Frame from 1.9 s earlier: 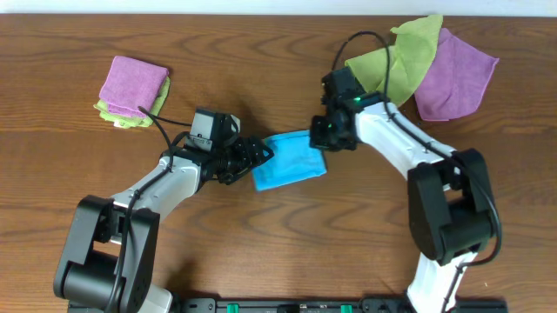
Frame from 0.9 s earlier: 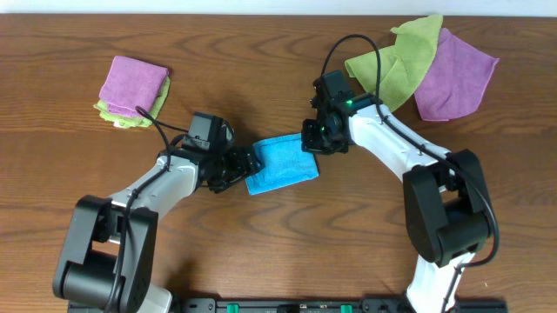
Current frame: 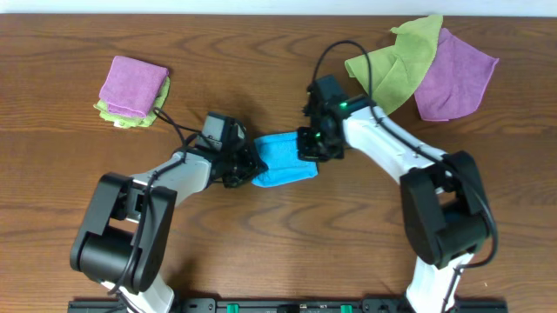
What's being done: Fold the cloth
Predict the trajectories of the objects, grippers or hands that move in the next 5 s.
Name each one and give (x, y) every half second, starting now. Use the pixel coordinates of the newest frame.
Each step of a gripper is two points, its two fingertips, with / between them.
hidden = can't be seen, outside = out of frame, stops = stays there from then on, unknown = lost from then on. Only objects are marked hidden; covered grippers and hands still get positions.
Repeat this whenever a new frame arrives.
blue cloth: (284, 159) (202, 85) (104, 51) (118, 58) (126, 67) (127, 75) stops
robot's left gripper: (264, 167)/(265, 167) (193, 81)/(193, 81) (105, 49)/(105, 49) (115, 53)/(115, 53) (127, 71)/(126, 70) (124, 94)/(116, 72) (135, 125)/(124, 92) (123, 151)/(128, 116) (154, 201)/(187, 193) (173, 255)/(215, 280) (153, 254)/(200, 263)
robot's right gripper: (306, 156)/(306, 156) (354, 128)/(354, 128) (356, 133)/(356, 133) (356, 141)/(356, 141) (353, 140)/(353, 140) (342, 141)/(342, 141) (337, 143)/(337, 143) (342, 152)/(342, 152) (372, 182)/(388, 179) (376, 243)/(412, 230) (369, 239)/(413, 227)

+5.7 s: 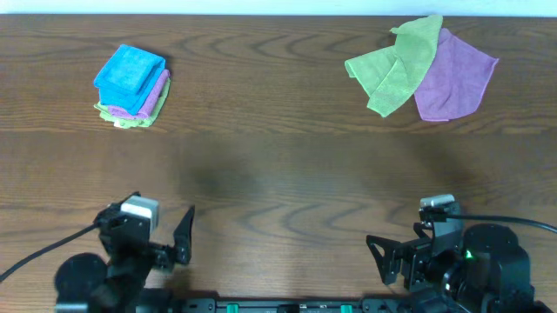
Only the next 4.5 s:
robot's left gripper: (142, 194)/(193, 207) (165, 185)/(207, 195) (159, 185)/(202, 191) stops
robot's right gripper: (369, 239)/(412, 227) (369, 239)/(412, 227) (368, 239)/(412, 227) (368, 239)/(412, 227) (376, 226)/(423, 214) (393, 211)/(444, 203) (382, 221)/(428, 213) (379, 225)/(423, 217) stops

